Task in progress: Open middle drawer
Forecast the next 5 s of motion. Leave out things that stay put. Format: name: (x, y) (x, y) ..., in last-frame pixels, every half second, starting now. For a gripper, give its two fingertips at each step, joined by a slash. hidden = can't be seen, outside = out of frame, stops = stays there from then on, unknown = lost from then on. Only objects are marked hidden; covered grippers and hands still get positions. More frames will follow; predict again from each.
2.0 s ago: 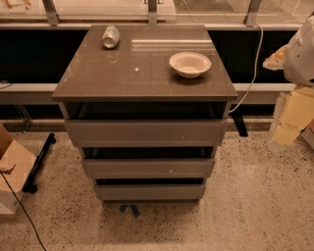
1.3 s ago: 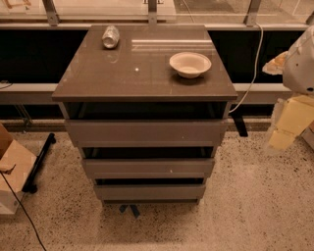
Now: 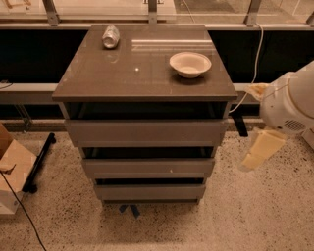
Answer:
robot gripper: (245, 89)/(243, 169) (222, 101)/(222, 176) (207, 115)/(204, 184) (198, 126)/(192, 189) (197, 132)/(189, 193) (196, 138)/(186, 195) (196, 145)/(183, 196) (194, 149)/(180, 195) (191, 151)/(177, 192) (186, 151)/(172, 189) (183, 150)/(172, 186)

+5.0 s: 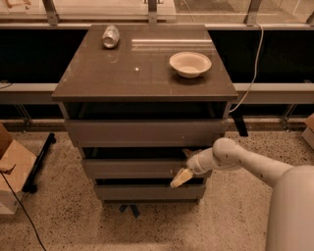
grey drawer: (148, 166) (148, 167) (148, 173) (148, 177) (148, 177) (148, 177) (148, 175) (148, 175) (148, 175) (147, 180) (147, 186)
robot gripper: (183, 150)/(172, 186) (180, 156)/(174, 181) (181, 169)/(179, 185) (181, 179)/(182, 189) (180, 178)/(181, 188) (179, 177)/(180, 188) (179, 168)/(179, 197) (183, 165)/(182, 203) (185, 172)/(182, 208) (186, 182)/(181, 209) (185, 199)/(184, 212)

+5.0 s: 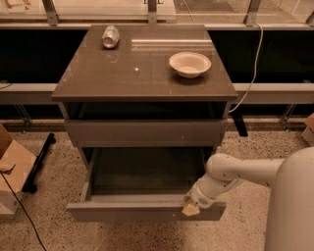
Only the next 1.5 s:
grey drawer: (147, 186) (147, 191) (147, 194) (147, 197)
robot gripper: (185, 199)/(184, 212) (185, 207)/(184, 222) (185, 213)/(182, 231) (185, 218)/(181, 240)

